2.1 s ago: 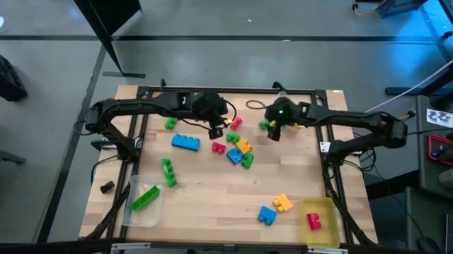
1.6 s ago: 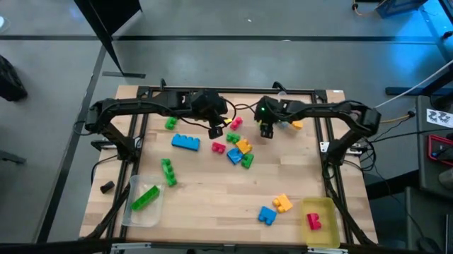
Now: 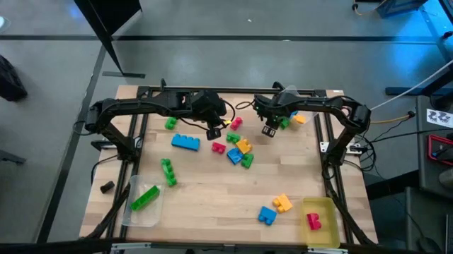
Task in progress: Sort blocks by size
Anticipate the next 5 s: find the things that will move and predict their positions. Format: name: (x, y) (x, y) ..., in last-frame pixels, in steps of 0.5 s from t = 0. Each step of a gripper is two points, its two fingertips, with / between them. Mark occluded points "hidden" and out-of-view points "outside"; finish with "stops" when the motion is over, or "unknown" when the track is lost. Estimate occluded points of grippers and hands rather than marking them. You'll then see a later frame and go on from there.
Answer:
small green block: (283, 122) (283, 123) (282, 123) (282, 123) (280, 123) (269, 123) hidden hidden hidden (313, 231) (311, 233)
robot's left gripper: (224, 115)/(224, 119) (223, 115)/(223, 119) (222, 116)/(223, 120) (222, 116)/(223, 120) (207, 104)/(208, 109) (181, 102)/(182, 106) (184, 103)/(185, 107) (197, 109)/(198, 114) (198, 111)/(199, 115) (184, 116)/(186, 120) (189, 121)/(190, 130)
robot's right gripper: (273, 124)/(275, 120) (279, 124)/(284, 118) (279, 127)/(284, 121) (276, 132)/(281, 127) (278, 131)/(280, 128) (269, 130)/(269, 129) (280, 156)/(280, 155) (303, 197)/(303, 197) (326, 217)/(326, 217) (323, 222)/(326, 218) (320, 224)/(324, 219)

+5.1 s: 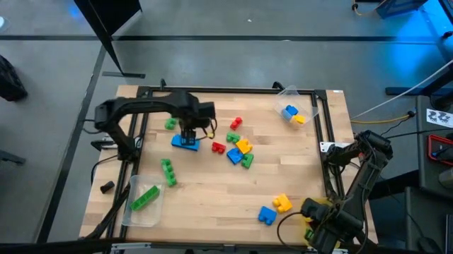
long blue block: (185, 142) (185, 142) (185, 142) (183, 139) (184, 138) (184, 138) (185, 138) (184, 136) (186, 147) (189, 162) (151, 191)
robot's left gripper: (190, 124)/(190, 133) (189, 132)/(188, 141) (190, 136)/(189, 145) (184, 137)/(183, 145) (185, 136)/(184, 144) (185, 136)/(185, 145) (189, 132)/(190, 141) (189, 132)/(188, 138) (193, 136)/(193, 136) (195, 155)/(195, 155) (159, 186)/(159, 186)
robot's right gripper: (318, 224)/(321, 218) (313, 221)/(317, 216) (311, 220)/(315, 214) (310, 220)/(314, 214) (310, 219)/(314, 214) (309, 218)/(312, 213) (307, 217)/(311, 212) (307, 217)/(310, 212) (301, 213)/(304, 208) (293, 208)/(296, 202) (282, 213)/(285, 207)

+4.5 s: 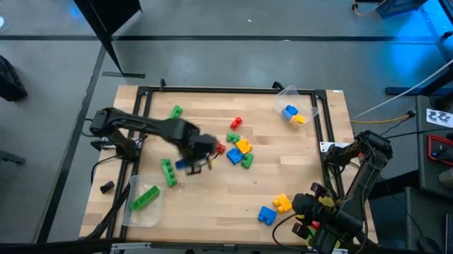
long blue block: (189, 162) (151, 191) hidden hidden (151, 204) stops
robot's left gripper: (195, 155)/(195, 155) (159, 186)/(159, 186) (142, 198)/(143, 201) (151, 192)/(152, 197) (169, 173)/(167, 179) (165, 161)/(159, 167) (167, 158)/(160, 163) (168, 162)/(161, 166) (164, 161)/(157, 165) (167, 162)/(160, 167) (164, 164)/(163, 165)
robot's right gripper: (293, 208)/(296, 202) (282, 213)/(285, 207) (280, 217)/(283, 211) stops

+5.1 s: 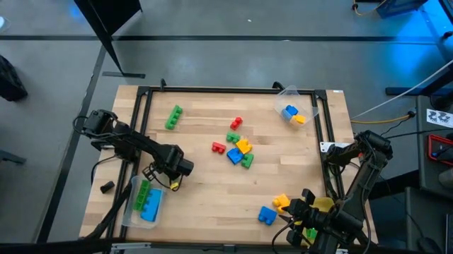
robot's left gripper: (164, 164)/(163, 165) (169, 163)/(167, 165) (169, 159)/(167, 160) (166, 163)/(165, 164) (178, 168)/(177, 171) (197, 180)/(198, 188) (197, 182)/(198, 191) (198, 181)/(199, 189) (199, 182)/(200, 187) (201, 180)/(202, 189) (203, 181)/(204, 188)
robot's right gripper: (279, 216)/(282, 209) (279, 216)/(282, 209) (279, 216)/(282, 209) (280, 216)/(282, 210) (280, 216)/(282, 210) (279, 216)/(282, 209) (268, 202)/(268, 194) (260, 175)/(260, 168) (262, 152)/(263, 146) (264, 148)/(265, 141) (271, 133)/(271, 126)

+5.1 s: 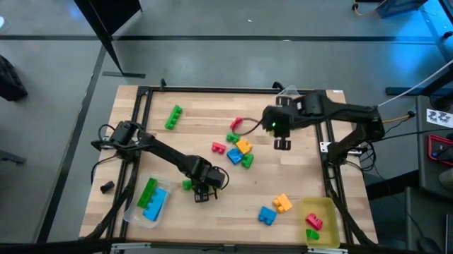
long green block: (197, 183) (183, 181) (168, 181) (157, 188) (149, 192) (146, 203) stops
small green block: (247, 160) (247, 160) (247, 160) (247, 160) (247, 160) (247, 160) (247, 160) hidden (253, 171) (250, 177) (248, 182)
robot's left gripper: (204, 180)/(204, 187) (210, 172)/(210, 179) (175, 180)/(177, 189) (161, 194)/(166, 202) (147, 195)/(154, 202) (148, 190)/(155, 197) (156, 179)/(164, 187) (161, 175)/(168, 183) (168, 165)/(174, 173) (178, 145)/(183, 154) (190, 142)/(194, 151)
robot's right gripper: (273, 130)/(273, 123) (283, 130)/(284, 124) (269, 148)/(269, 142) (254, 154)/(254, 148) (252, 156)/(251, 150) (253, 162)/(249, 152) (249, 165)/(244, 157) (254, 170)/(249, 161) (251, 171)/(250, 167) (253, 172)/(253, 172) (248, 177)/(247, 170)

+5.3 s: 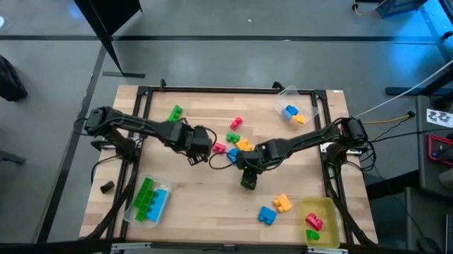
small green block: (248, 182) (250, 182) (252, 182) (257, 184) (260, 188) (266, 199) (268, 198) (268, 199) hidden hidden hidden
orange square block: (282, 203) (282, 203) (282, 203) (282, 203) (283, 205) (286, 212) stops
robot's left gripper: (192, 135)/(196, 144) (197, 118)/(201, 128) (198, 117)/(201, 127) (199, 118)/(202, 127) (199, 118)/(202, 127) (200, 117)/(203, 126) (194, 113)/(196, 122) (175, 117)/(180, 125) (176, 122)/(181, 130) stops
robot's right gripper: (246, 180)/(249, 171) (242, 180)/(248, 171) (245, 181)/(250, 173) (248, 180)/(250, 177) (252, 187)/(254, 184) (259, 183)/(259, 183) (269, 191)/(271, 185) (272, 187)/(274, 180) (265, 197)/(268, 192) (267, 200)/(270, 195) (264, 199)/(266, 196)

